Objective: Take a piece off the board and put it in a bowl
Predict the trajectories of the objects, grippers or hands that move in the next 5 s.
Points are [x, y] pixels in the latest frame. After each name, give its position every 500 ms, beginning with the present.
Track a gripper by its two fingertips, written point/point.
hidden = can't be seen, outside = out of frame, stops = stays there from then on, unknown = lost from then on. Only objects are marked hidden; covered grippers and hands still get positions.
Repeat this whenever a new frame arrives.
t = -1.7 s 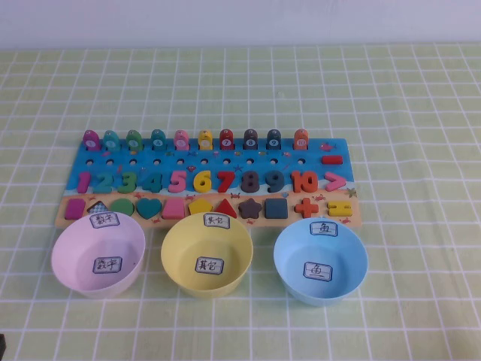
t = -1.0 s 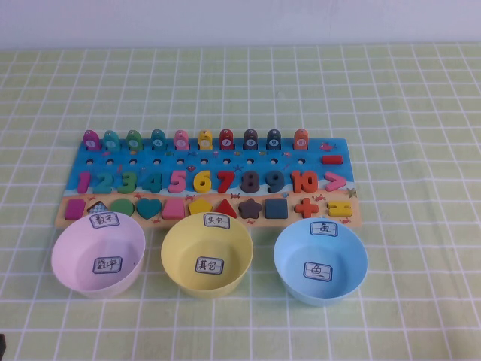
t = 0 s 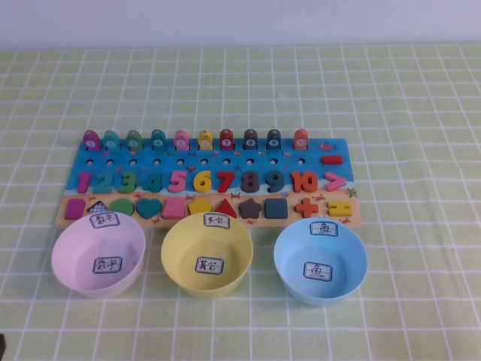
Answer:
robot's right gripper: outside outside outside outside outside [381, 116]/[394, 110] [314, 119]/[340, 114] [299, 124]/[324, 120] [296, 127]/[320, 123] [298, 139]/[319, 135] [301, 137]/[314, 135]

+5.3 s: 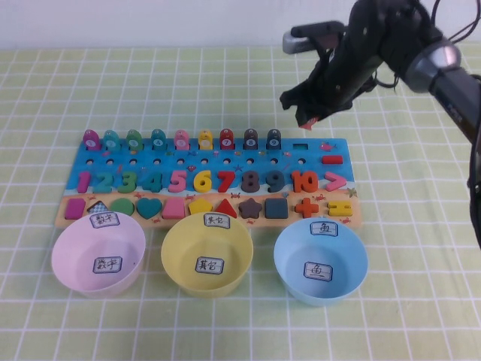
orange fish piece numbered 10: [307, 119] [318, 54] [325, 199] [329, 238] [327, 259] [329, 271] [331, 277] stops
robot's right gripper: [304, 118]/[318, 115] [314, 60]/[330, 53] [334, 227]/[348, 216] [323, 230]/[337, 220] [314, 256]/[332, 243] [323, 211]/[327, 208] [479, 181]/[479, 181] outside outside outside outside

